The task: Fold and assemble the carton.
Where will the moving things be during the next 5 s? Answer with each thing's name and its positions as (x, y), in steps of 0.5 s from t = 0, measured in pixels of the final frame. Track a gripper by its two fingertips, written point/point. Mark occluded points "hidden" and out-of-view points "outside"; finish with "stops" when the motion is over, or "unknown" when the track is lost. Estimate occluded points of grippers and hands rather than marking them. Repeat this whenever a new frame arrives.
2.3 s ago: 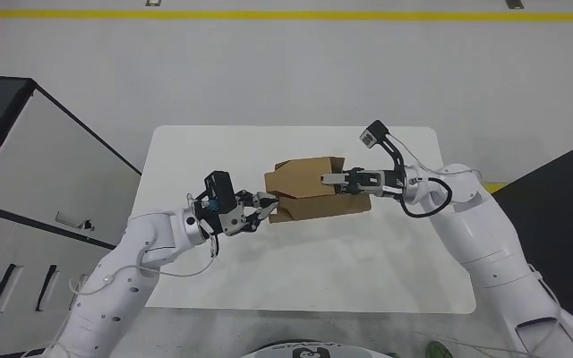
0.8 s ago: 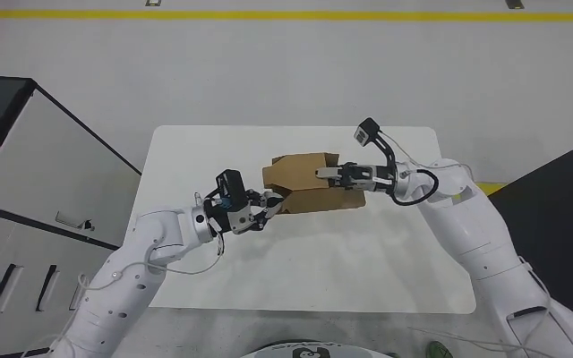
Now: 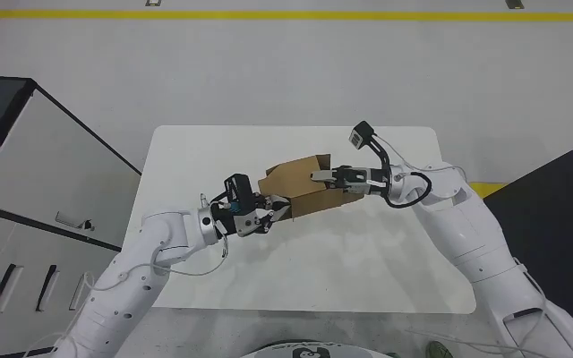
brown cardboard carton: (307, 187) (306, 187) (306, 188) (306, 188) (306, 189) (307, 189) (310, 192) (312, 197) (314, 204) (312, 213) (314, 216)
robot's right gripper: (310, 178)/(310, 178) (313, 174)/(313, 174) (309, 174)/(309, 174) (306, 178)/(306, 178) (308, 179)/(308, 179) (310, 179)/(310, 180) (317, 180)/(317, 180) (317, 186)/(317, 186) (314, 195)/(314, 195) (310, 203)/(310, 204) (317, 193)/(317, 193)

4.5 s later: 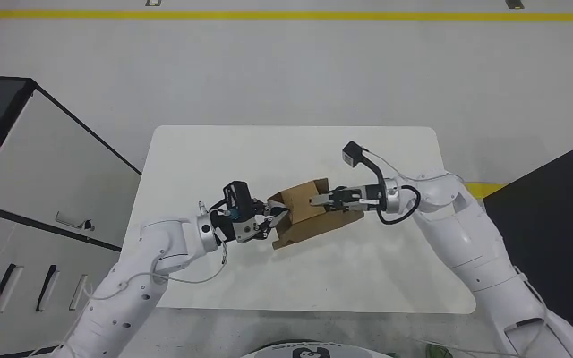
brown cardboard carton: (312, 213) (314, 216) (316, 218) (317, 222) (315, 227) (316, 228) (320, 231) (321, 220) (322, 209) (319, 225) (321, 217)
robot's left gripper: (289, 209)/(289, 210) (282, 203)/(283, 204) (278, 199)/(278, 200) (277, 197)/(277, 198) (279, 201)/(279, 201) (276, 198)/(277, 199) (280, 197)/(280, 198) (278, 193)/(278, 194) (283, 198)/(283, 198) (279, 193)/(279, 194) (275, 190)/(275, 191)
robot's right gripper: (310, 203)/(310, 204) (317, 193)/(317, 193) (321, 204)/(321, 205) (324, 215)/(323, 215) (321, 223)/(321, 223) (322, 223)/(322, 223) (324, 226)/(324, 226) (328, 207)/(328, 208) (327, 205)/(327, 205) (325, 222)/(325, 222) (327, 209)/(327, 209)

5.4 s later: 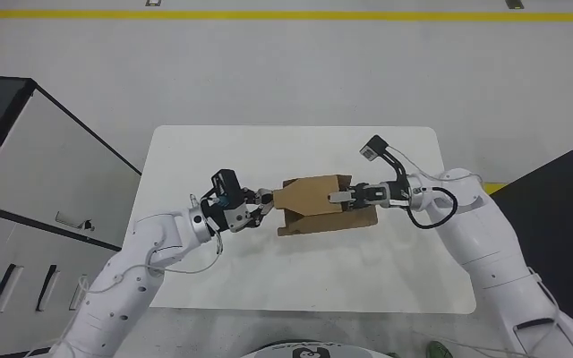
brown cardboard carton: (322, 206) (321, 211) (321, 211) (320, 209) (321, 207) (322, 207) (319, 208) (317, 209) (317, 213) (317, 216) (316, 220)
robot's right gripper: (327, 200)/(327, 200) (324, 208)/(324, 208) (325, 207)/(325, 207) (326, 203)/(325, 204) (328, 201)/(328, 201) (327, 199)/(327, 199) (319, 199)/(319, 199) (315, 203)/(315, 203) (324, 199)/(324, 199) (326, 214)/(326, 214) (325, 222)/(325, 222)

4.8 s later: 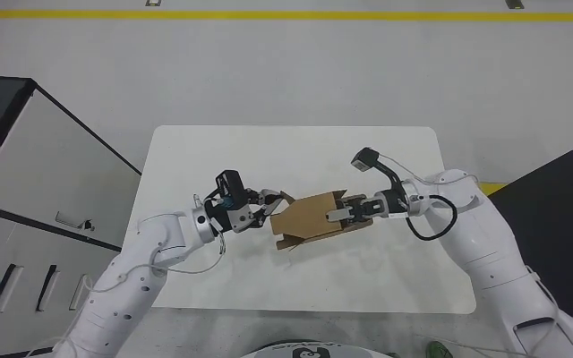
brown cardboard carton: (317, 218) (316, 221) (316, 221) (315, 224) (317, 221) (321, 213) (322, 209) (323, 208) (323, 208) (321, 210) (321, 212)
robot's left gripper: (283, 197)/(283, 197) (285, 199)/(286, 199) (282, 195)/(282, 196) (281, 196)/(281, 197) (274, 190)/(274, 190) (264, 186)/(265, 186) (269, 189)/(269, 189) (284, 201)/(284, 201) (290, 207)/(290, 207) (292, 209)/(292, 210) (297, 213)/(297, 214)
robot's right gripper: (325, 219)/(325, 219) (323, 225)/(323, 225) (324, 224)/(324, 224) (321, 230)/(321, 230) (323, 223)/(323, 223) (332, 211)/(332, 211) (339, 205)/(338, 205) (340, 205)/(339, 206) (331, 206)/(331, 206) (323, 208)/(323, 208) (321, 210)/(321, 210)

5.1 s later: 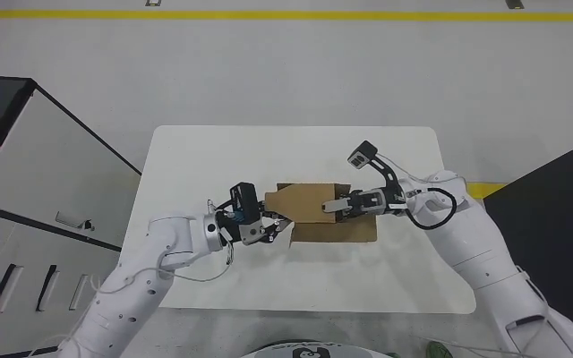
robot's left gripper: (298, 214)/(298, 214) (290, 206)/(290, 207) (286, 206)/(286, 207) (284, 208)/(285, 208) (284, 211)/(284, 212) (278, 207)/(278, 208) (276, 206)/(276, 207) (284, 214)/(284, 215) (289, 213)/(289, 213) (292, 217)/(292, 217) (294, 220)/(294, 220)
robot's right gripper: (321, 210)/(321, 210) (336, 205)/(335, 205) (341, 201)/(340, 201) (339, 201)/(338, 201) (340, 203)/(340, 203) (342, 203)/(341, 203) (341, 205)/(341, 205) (338, 200)/(337, 200) (334, 204)/(334, 204) (331, 210)/(330, 210) (330, 213)/(329, 213)

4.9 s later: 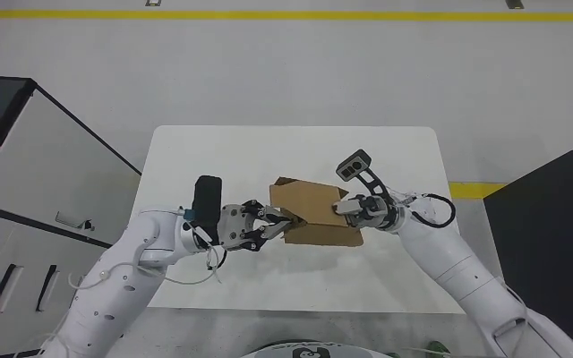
brown cardboard carton: (315, 212) (316, 210) (322, 203) (326, 199) (324, 202) (318, 208) (313, 214) stops
robot's left gripper: (293, 219)/(293, 220) (286, 214)/(286, 215) (280, 211)/(280, 212) (283, 212)/(284, 213) (287, 211)/(287, 212) (291, 216)/(291, 217) stops
robot's right gripper: (330, 212)/(330, 213) (333, 210)/(332, 211) (340, 204)/(339, 204) (338, 200)/(338, 200) (336, 204)/(336, 204) (330, 209)/(329, 209) (326, 218)/(326, 218) stops

